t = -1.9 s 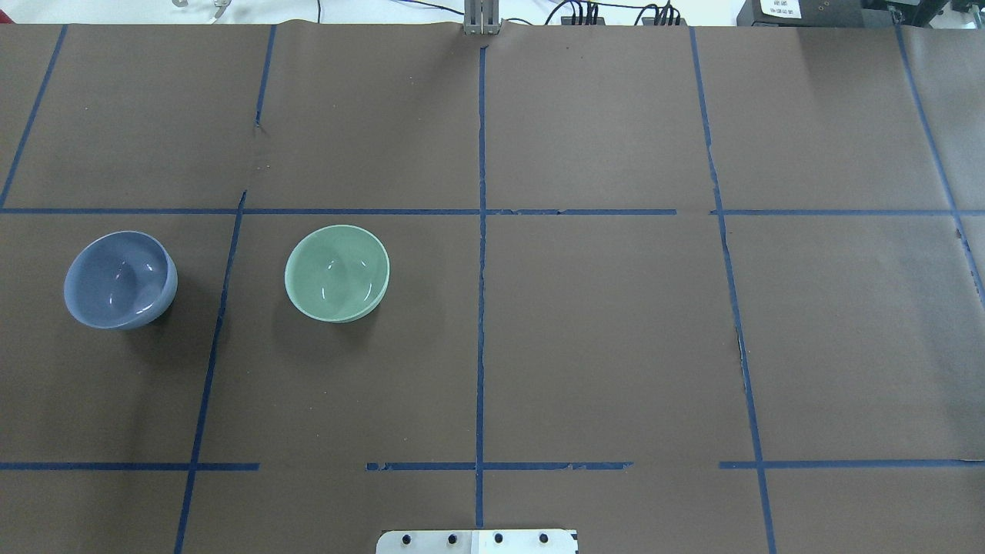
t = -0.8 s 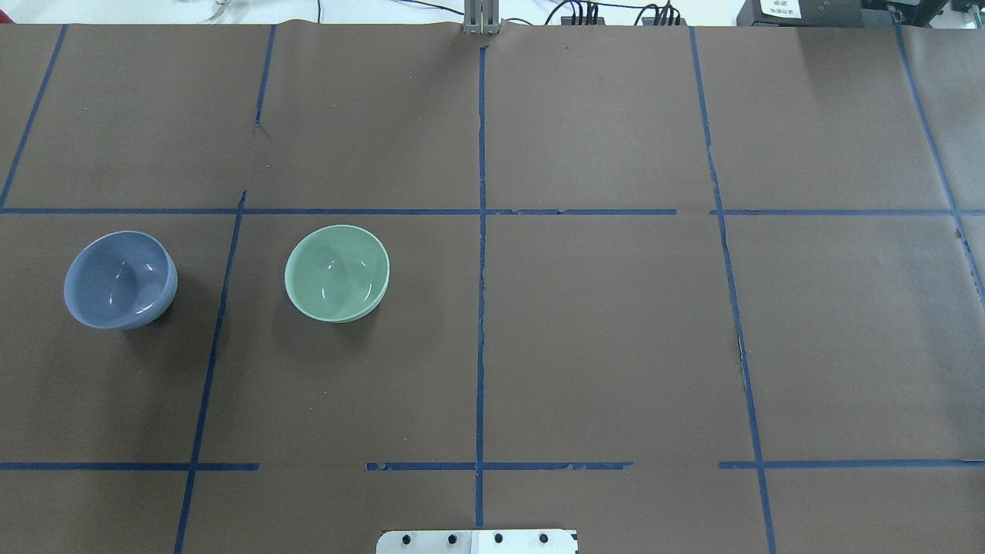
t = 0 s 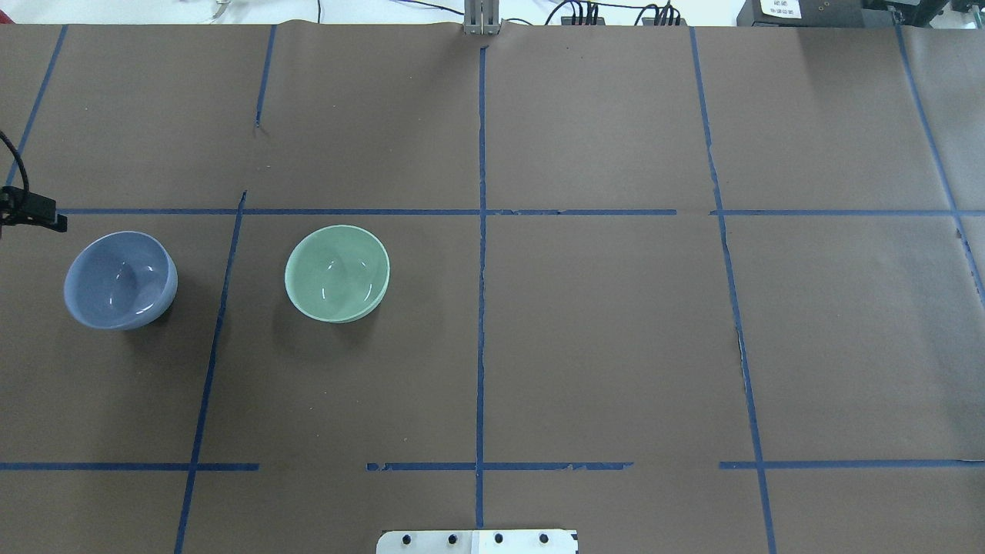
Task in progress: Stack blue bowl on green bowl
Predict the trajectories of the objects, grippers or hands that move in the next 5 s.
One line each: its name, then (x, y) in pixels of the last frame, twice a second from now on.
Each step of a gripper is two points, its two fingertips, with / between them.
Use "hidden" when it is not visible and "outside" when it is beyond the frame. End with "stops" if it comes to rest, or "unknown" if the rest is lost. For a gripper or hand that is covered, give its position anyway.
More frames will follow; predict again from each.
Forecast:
blue bowl: (120, 280) (120, 280) (120, 280) (116, 285) (109, 295) (96, 294) (67, 272) (39, 249) (149, 239) (263, 243) (310, 246)
robot's left gripper: (2, 230)/(62, 225) (41, 259)/(96, 254) (45, 269)/(100, 266) (51, 277)/(98, 275) (71, 284)/(74, 284) (53, 308)/(55, 308) (5, 293)/(8, 293) outside (87, 245)/(90, 245) (225, 261)/(228, 260) (271, 263)/(274, 262)

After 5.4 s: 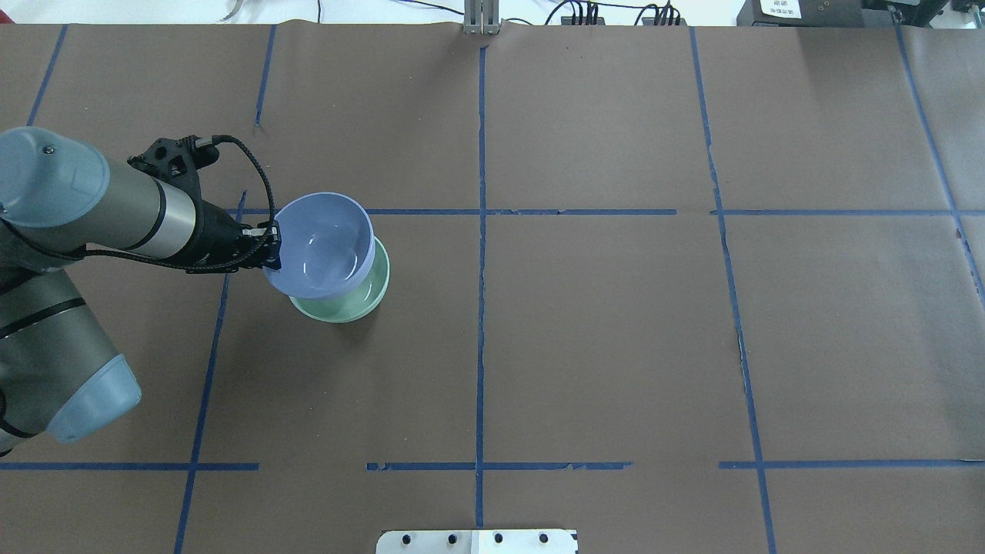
blue bowl: (319, 246) (333, 267) stops
robot's left gripper: (272, 263)/(275, 262) (265, 268)/(287, 262) (245, 267)/(299, 252) (151, 217)/(209, 213) outside/(24, 192) outside outside outside stops

